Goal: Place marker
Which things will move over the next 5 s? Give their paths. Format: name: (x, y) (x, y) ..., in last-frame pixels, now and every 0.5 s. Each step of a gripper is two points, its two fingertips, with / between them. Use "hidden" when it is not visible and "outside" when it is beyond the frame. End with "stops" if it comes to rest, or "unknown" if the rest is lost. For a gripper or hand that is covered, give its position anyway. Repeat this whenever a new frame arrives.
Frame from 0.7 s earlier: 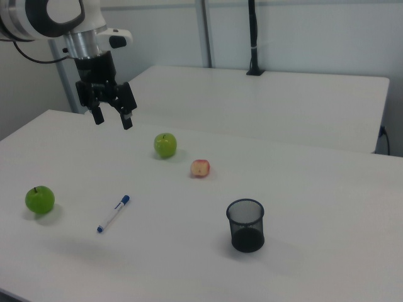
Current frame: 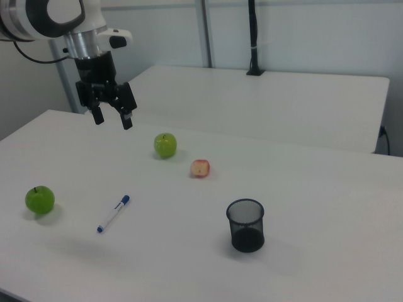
blue and white marker: (113, 214) (113, 214) (113, 214) (113, 214) (113, 214) (114, 214) (115, 215) (116, 215) (115, 197) (113, 174) (111, 151)
gripper: (128, 128)/(102, 123) (103, 128)/(77, 125) (97, 140)/(71, 136) (112, 182)/(89, 176) (133, 199)/(110, 194) (136, 204)/(114, 199) (133, 208)/(120, 205) (128, 206)/(124, 206) (130, 202)/(125, 201) (126, 169)/(122, 168) (119, 138)/(115, 137)

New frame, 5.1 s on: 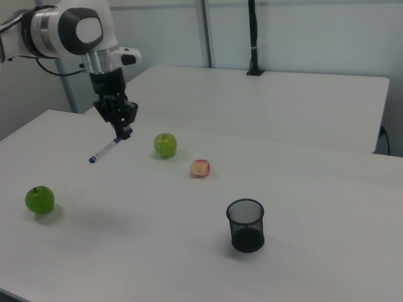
blue and white marker: (111, 145) (149, 154) (186, 162) (218, 166) (241, 171) (246, 188) (249, 204) (250, 219) stops
gripper: (126, 138)/(122, 138) (173, 153)/(168, 152) (203, 155)/(198, 154) (238, 150)/(233, 149) (257, 153)/(251, 152) (261, 177)/(256, 175) (263, 181)/(257, 179) (271, 183)/(246, 175) (265, 174)/(237, 166) (213, 134)/(186, 129) (147, 126)/(120, 124)

